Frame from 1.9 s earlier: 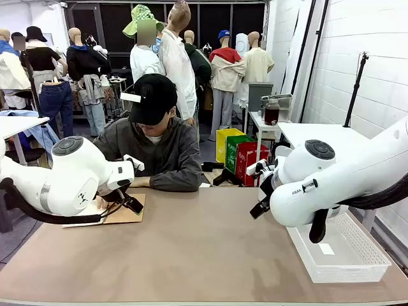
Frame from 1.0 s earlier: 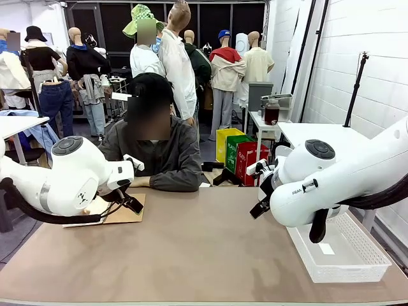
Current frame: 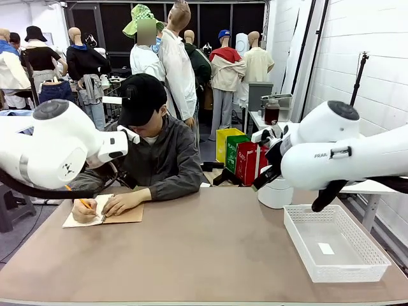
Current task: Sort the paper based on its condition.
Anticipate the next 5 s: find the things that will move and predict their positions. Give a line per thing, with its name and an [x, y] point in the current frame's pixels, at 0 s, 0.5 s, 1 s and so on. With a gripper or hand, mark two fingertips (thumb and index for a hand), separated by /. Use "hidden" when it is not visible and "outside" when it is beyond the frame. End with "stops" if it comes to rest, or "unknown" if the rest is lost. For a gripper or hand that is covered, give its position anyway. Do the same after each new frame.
robot's left gripper: [135, 188]/[116, 176] [138, 177]/[119, 164] [142, 173]/[126, 160] [143, 164]/[131, 151] stops
robot's right gripper: [273, 177]/[255, 188] [275, 163]/[257, 175] [271, 159]/[256, 170] [266, 154]/[255, 165] stops

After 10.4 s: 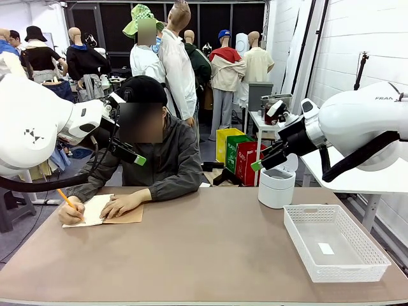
orange pencil: [69, 204] [68, 204] [68, 205] [67, 205] [66, 205] [65, 205] [65, 205] [64, 204] [62, 204] stops
hand on the left: [83, 212]/[82, 217] [82, 213]/[81, 218] [81, 213]/[80, 218] [80, 213]/[79, 218] [78, 212]/[77, 218] [77, 212]/[76, 217] [78, 213]/[76, 217] [77, 212]/[75, 217] [74, 211]/[73, 216] stops

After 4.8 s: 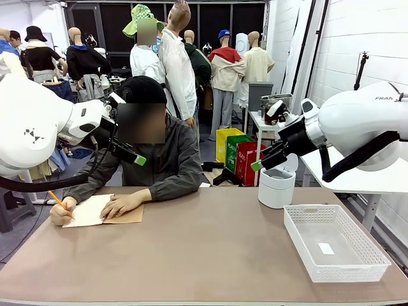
orange pencil: [60, 203] [60, 204] [61, 204] [61, 204] [61, 203] [60, 203] [59, 201] [59, 201] [67, 202] [80, 203] [107, 207]
hand on the left: [72, 211]/[71, 216] [72, 212]/[71, 217] [73, 212]/[72, 218] [72, 212]/[71, 218] [71, 212]/[70, 217] [70, 212]/[68, 217] [69, 212]/[66, 217] [68, 212]/[66, 217] [71, 210]/[69, 215] [76, 206]/[72, 211] [84, 208]/[80, 214]
hand on the right: [110, 198]/[101, 215] [110, 198]/[101, 215] [110, 198]/[101, 215] [110, 198]/[101, 215] [110, 198]/[101, 215] [110, 198]/[101, 215] [110, 198]/[101, 215] [110, 198]/[101, 215] [110, 195]/[102, 212] [111, 192]/[104, 207] [123, 194]/[120, 205]

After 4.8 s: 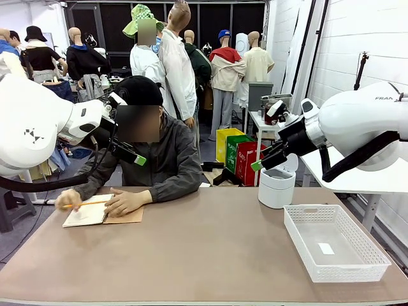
orange pencil: [88, 203] [134, 212] [154, 216] [157, 217] [159, 218] stops
white sheet of paper: [89, 210] [89, 210] [89, 210] [89, 209] [89, 208] [94, 204] [107, 187] [127, 170] [127, 173] [129, 174] [130, 170]
hand on the left: [78, 204]/[75, 209] [92, 214]/[87, 220] [99, 214]/[94, 223] [101, 207]/[96, 220] [103, 201]/[98, 217] [112, 194]/[108, 208] [129, 176]/[128, 187] [136, 157]/[140, 161] [128, 163]/[131, 167] [130, 165]/[133, 169] [128, 162]/[131, 162]
hand on the right: [111, 189]/[105, 204] [141, 200]/[142, 208] [146, 205]/[147, 211] [135, 205]/[131, 214] [124, 206]/[116, 216] [119, 206]/[109, 217] [119, 206]/[109, 217] [120, 205]/[110, 217] [136, 175]/[128, 190] [140, 176]/[136, 182] [142, 173]/[135, 179]

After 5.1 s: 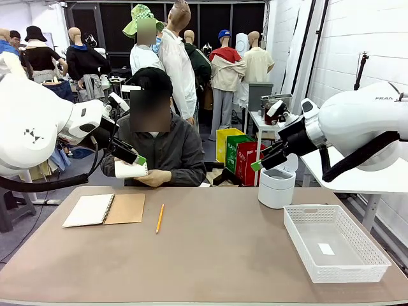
white sheet of paper: [131, 169] [132, 170] [132, 171] [131, 171] [134, 170] [137, 169] hidden [184, 224] [186, 235] stops
hand on the left: [127, 161]/[131, 160] [122, 163]/[120, 168] [126, 165]/[128, 171] [129, 166]/[136, 175] [129, 166]/[135, 173] [128, 165]/[131, 170] [126, 167]/[120, 171] [122, 181]/[119, 183] [121, 179]/[117, 182] stops
hand on the right: [143, 172]/[135, 178] [140, 170]/[139, 175] [135, 168]/[135, 173] [131, 166]/[130, 172] [132, 165]/[130, 170] [134, 165]/[131, 168] [149, 176]/[148, 180] [177, 221]/[182, 228] [158, 201]/[172, 207] [155, 209]/[166, 211] [158, 208]/[164, 210]
robot's right gripper: [263, 155]/[253, 167] [263, 155]/[253, 167] [263, 155]/[253, 167] [263, 155]/[253, 167] [263, 155]/[253, 167] [263, 155]/[253, 167] [263, 155]/[253, 167] [263, 155]/[253, 167] [263, 155]/[253, 167] [262, 156]/[252, 168] [239, 164]/[230, 179]

